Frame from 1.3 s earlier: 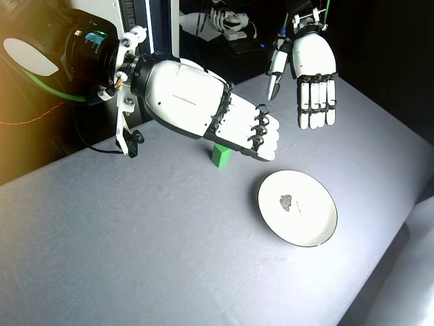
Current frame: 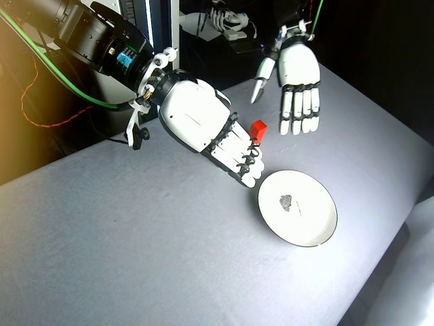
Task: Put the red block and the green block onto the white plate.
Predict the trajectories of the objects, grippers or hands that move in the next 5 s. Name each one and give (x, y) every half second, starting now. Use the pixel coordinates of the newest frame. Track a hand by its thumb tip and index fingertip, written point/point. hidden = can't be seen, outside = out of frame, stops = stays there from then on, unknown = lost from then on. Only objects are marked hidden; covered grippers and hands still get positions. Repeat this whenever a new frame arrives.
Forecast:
left robot hand: (222, 129)/(260, 153) (223, 135)/(260, 159) (223, 140)/(259, 165) (223, 145)/(257, 170) (220, 148)/(248, 171) (219, 150)/(241, 168) (220, 150)/(237, 163) (220, 151)/(234, 161) (220, 151)/(233, 160) (225, 148)/(238, 157) (245, 154)/(258, 163)
right robot hand: (252, 103)/(283, 134) (249, 109)/(278, 139) (246, 116)/(272, 144) (244, 121)/(267, 149) (241, 124)/(264, 151) (240, 126)/(262, 152) (241, 127)/(263, 152) (245, 128)/(264, 150) (250, 127)/(264, 146) (254, 126)/(264, 142) (261, 128)/(271, 144)

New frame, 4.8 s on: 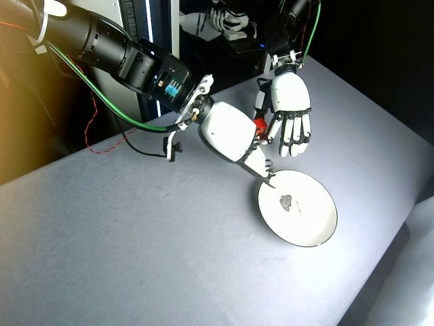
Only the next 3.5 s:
red block: (259, 130) (271, 135) (290, 158) (307, 183) (304, 183) hidden hidden (307, 220)
left robot hand: (234, 144)/(247, 153) (261, 168)/(275, 178) (277, 189)/(292, 200) (277, 199)/(293, 210) (276, 201)/(292, 213) (282, 191)/(323, 210) (279, 165)/(322, 178) (274, 134)/(312, 137)
right robot hand: (256, 126)/(265, 142) (268, 130)/(280, 146) (288, 151)/(301, 171) (304, 175)/(317, 193) (301, 175)/(314, 192) (295, 174)/(344, 202) (278, 135)/(318, 168) (258, 86)/(279, 123)

